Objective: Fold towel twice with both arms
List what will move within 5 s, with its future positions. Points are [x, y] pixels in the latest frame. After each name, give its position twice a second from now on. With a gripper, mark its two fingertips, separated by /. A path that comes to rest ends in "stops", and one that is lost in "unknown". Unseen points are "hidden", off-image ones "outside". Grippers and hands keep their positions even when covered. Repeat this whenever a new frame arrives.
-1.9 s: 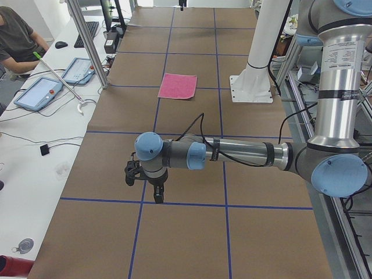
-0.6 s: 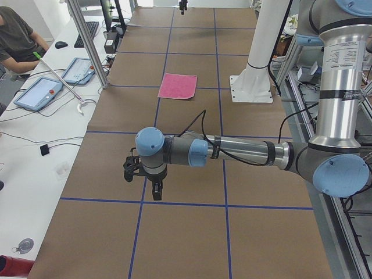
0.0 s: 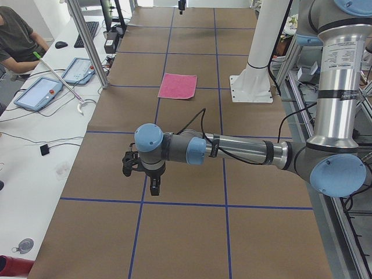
robot's left gripper: [157, 191]/[159, 171] [159, 168]/[160, 150] [167, 138]/[165, 122] [174, 115]/[170, 102] [179, 106]/[175, 94] [182, 104]/[178, 91] stops
robot's right gripper: [182, 15]/[185, 10] [181, 19]/[182, 15] [181, 22]/[182, 19] [178, 30]/[181, 27] [179, 47]/[185, 44] [190, 64]/[197, 60] [194, 72]/[201, 69] [194, 76]/[201, 73] [194, 78]/[200, 75] [195, 78]/[199, 76] [196, 76]/[196, 76]

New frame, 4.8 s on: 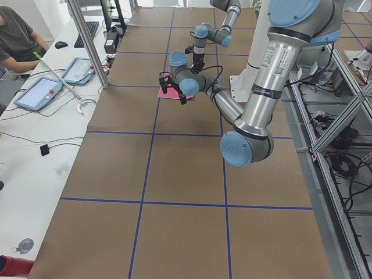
robot's left gripper: [182, 104]/[178, 92] [185, 104]/[180, 92] [195, 100]/[191, 89] [194, 97]/[190, 88] [195, 98]/[191, 91] [196, 98]/[194, 93] [195, 95]/[195, 95] [196, 90]/[196, 90] [198, 86]/[198, 86] [199, 85]/[199, 85] [192, 83]/[192, 83]
robot's right gripper: [196, 77]/[196, 77] [196, 74]/[196, 74] [196, 72]/[196, 72] [196, 72]/[196, 72] [196, 72]/[197, 72] [197, 72]/[197, 72] [196, 72]/[196, 72] [197, 71]/[197, 71] [198, 69]/[198, 69] [198, 67]/[198, 67] [188, 65]/[189, 65]

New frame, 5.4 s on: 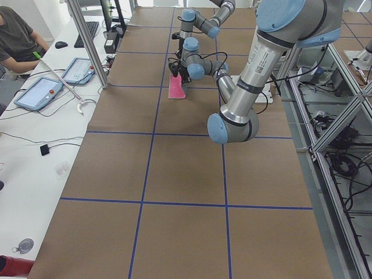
robot's left gripper: [183, 83]/[183, 83] [177, 86]/[177, 86] [172, 89]/[172, 89] [171, 92]/[171, 92] [172, 95]/[169, 90] [172, 95]/[166, 85] stops
robot's right gripper: [183, 66]/[183, 66] [180, 67]/[180, 67] [177, 70]/[177, 70] [173, 72]/[173, 72] [169, 72]/[173, 72] [166, 70]/[177, 69] [175, 72]/[185, 71] [178, 75]/[187, 73] [179, 75]/[187, 74] [179, 75]/[185, 74] [180, 75]/[183, 74]

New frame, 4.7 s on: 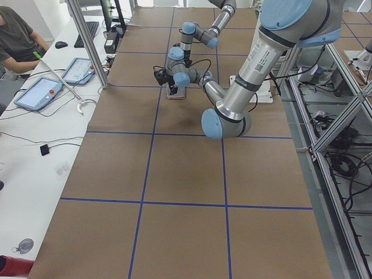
pink and grey towel: [176, 87] [177, 86] [179, 85] [184, 83] [189, 83] stops
robot's left gripper: [171, 94]/[165, 83] [171, 93]/[165, 83] [171, 93]/[165, 82] [171, 91]/[165, 81] [172, 91]/[165, 80] [173, 92]/[167, 81] [178, 95]/[174, 86] [182, 96]/[180, 90] [183, 98]/[181, 93] [182, 97]/[181, 95] [181, 94]/[181, 94]
robot's right gripper: [179, 75]/[184, 74] [181, 74]/[181, 74] [185, 68]/[185, 68] [197, 71]/[198, 71] [207, 76]/[208, 76] [201, 74]/[208, 73] [190, 66]/[201, 66] [187, 66]/[198, 65] stops

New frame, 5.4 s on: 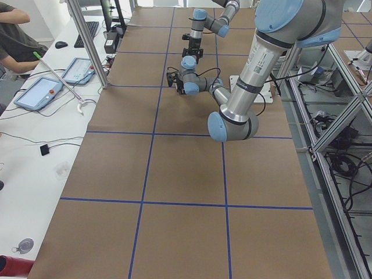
robot's left gripper: [177, 90]/[177, 90] [168, 85]/[168, 85] [166, 85]/[165, 79] [179, 94]/[175, 82] [191, 93]/[187, 85] [198, 95]/[194, 84] [198, 92]/[196, 86] [198, 93]/[196, 87] stops
robot's right gripper: [186, 65]/[196, 64] [184, 63]/[194, 62] [183, 62]/[193, 61] [180, 60]/[190, 59] [178, 57]/[188, 56] stops

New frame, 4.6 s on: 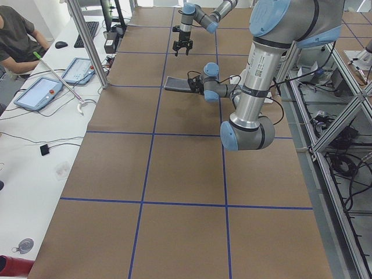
pink and grey towel: [184, 85] [185, 85] [184, 85] [182, 84] [178, 83] [173, 83] [169, 84] stops
robot's left gripper: [199, 92]/[197, 88] [198, 90]/[198, 90] [199, 85]/[199, 85] [194, 80]/[194, 80] [179, 76]/[179, 76] [166, 75]/[166, 75] [161, 77]/[161, 77] [159, 75]/[155, 69] [159, 75]/[152, 63] [162, 82]/[155, 70] [165, 84]/[159, 72]
robot's right gripper: [177, 57]/[187, 56] [177, 57]/[187, 55] [177, 57]/[187, 55] [177, 55]/[187, 54] [177, 53]/[186, 51] [176, 53]/[186, 51] [176, 53]/[185, 51] [176, 53]/[185, 51] [173, 56]/[183, 54] [169, 62]/[179, 60] [164, 69]/[175, 68]

